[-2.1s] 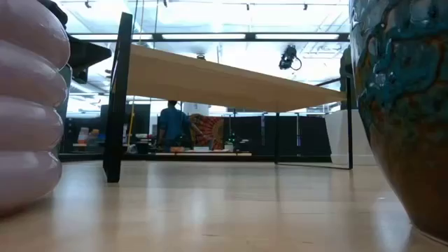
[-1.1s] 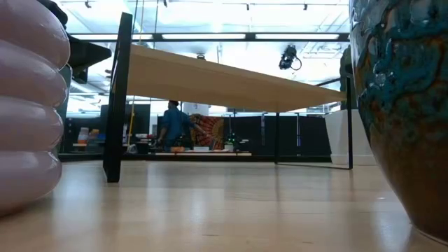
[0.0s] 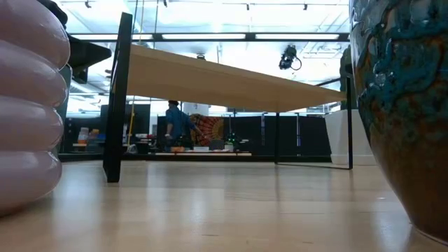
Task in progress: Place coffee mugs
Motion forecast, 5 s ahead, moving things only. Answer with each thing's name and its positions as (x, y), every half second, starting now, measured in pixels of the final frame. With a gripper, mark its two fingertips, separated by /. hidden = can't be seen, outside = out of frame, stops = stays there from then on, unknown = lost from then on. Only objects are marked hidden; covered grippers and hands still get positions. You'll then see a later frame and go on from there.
robot's left gripper: (112, 54)/(112, 54) (110, 28)/(110, 28) (109, 23)/(109, 23) (108, 16)/(108, 16) (108, 19)/(108, 19) (107, 12)/(107, 12) (109, 17)/(109, 17) (111, 22)/(111, 22) (112, 40)/(112, 40) (111, 35)/(111, 35) (111, 22)/(111, 22)
robot's right gripper: (352, 58)/(342, 69) (356, 24)/(345, 42) (354, 16)/(344, 35) (351, 14)/(342, 32) (340, 22)/(332, 38) (332, 30)/(331, 44) (356, 45)/(356, 60) (382, 36)/(383, 53) (406, 25)/(403, 42) outside outside

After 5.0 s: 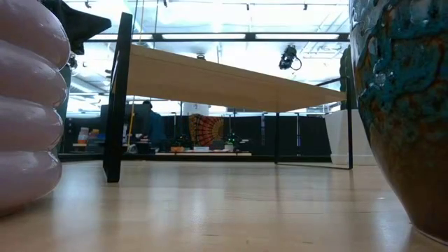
yellow faceted mug: hidden hidden hidden hidden hidden (358, 54) (325, 37) (318, 55) (316, 63) stops
robot's right gripper: outside outside outside outside outside (420, 45)/(420, 48) (356, 31)/(360, 33) (341, 47)/(345, 48) (339, 56)/(344, 57) (336, 59)/(342, 60) (328, 48)/(342, 54)

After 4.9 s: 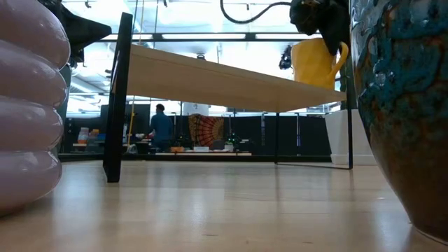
dark green mug: (36, 120) (36, 120) (36, 120) (36, 120) (36, 120) (36, 120) (36, 120) (37, 120) (39, 120) (47, 120) (50, 119)
robot's left gripper: (111, 29)/(111, 29) (111, 30)/(111, 30) (107, 22)/(107, 22) (98, 19)/(98, 19) (59, 12)/(59, 12) outside outside outside outside outside outside
robot's right gripper: (333, 54)/(344, 58) (326, 25)/(342, 36) (320, 21)/(328, 30) (314, 27)/(318, 35) (315, 29)/(318, 35) (315, 29)/(318, 35) (310, 24)/(312, 30) (304, 22)/(307, 28) stops

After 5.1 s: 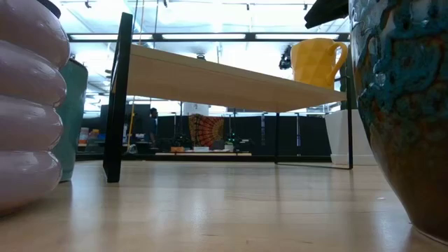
dark green mug: (50, 119) (42, 78) (34, 36) (35, 10) (77, 0) (142, 2) (192, 10) (223, 50) (241, 56) (248, 59) (252, 62)
robot's left gripper: outside outside outside outside outside outside (167, 9)/(166, 7) (203, 60)/(203, 60) (223, 67)/(222, 67) (233, 69)/(232, 69) (236, 67)/(235, 67)
robot's right gripper: (304, 19)/(305, 26) (304, 19)/(305, 26) (304, 19)/(305, 26) (304, 19)/(305, 26) (307, 19)/(308, 28) (312, 13)/(312, 27) (321, 7)/(319, 22) (319, 10)/(317, 23) (316, 7)/(314, 20) (313, 3)/(311, 16) (312, 1)/(310, 15)

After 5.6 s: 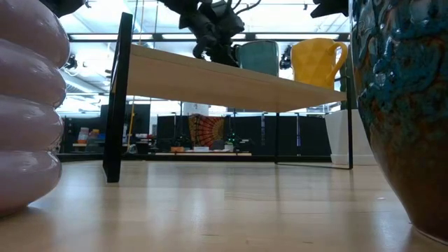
dark green mug: (258, 64) (262, 65) (266, 65) stops
robot's left gripper: (243, 72)/(242, 72) (253, 71)/(251, 72) (250, 72)/(247, 73) (234, 60)/(232, 60) (233, 60)/(231, 54) (226, 61)/(225, 58) (217, 49)/(217, 48) (209, 48)/(210, 47) (231, 58)/(235, 53) (242, 81)/(249, 76) (248, 86)/(255, 83)
robot's right gripper: (313, 1)/(310, 15) (313, 1)/(310, 15) (313, 1)/(310, 15) (313, 1)/(310, 15) (314, 0)/(311, 15) outside/(318, 10) outside/(318, 9) outside/(316, 6) stops

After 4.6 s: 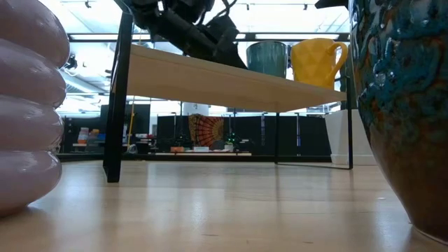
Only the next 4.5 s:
dark green mug: (266, 65) (269, 65) (272, 66) (275, 66) (277, 67) stops
robot's left gripper: (245, 81)/(252, 77) (248, 85)/(255, 82) (253, 76)/(259, 74) (254, 72)/(260, 69) (256, 64)/(263, 61) (259, 55)/(265, 51) (251, 47)/(257, 43) (233, 27)/(236, 24) (226, 47)/(229, 45) (192, 37)/(193, 33)

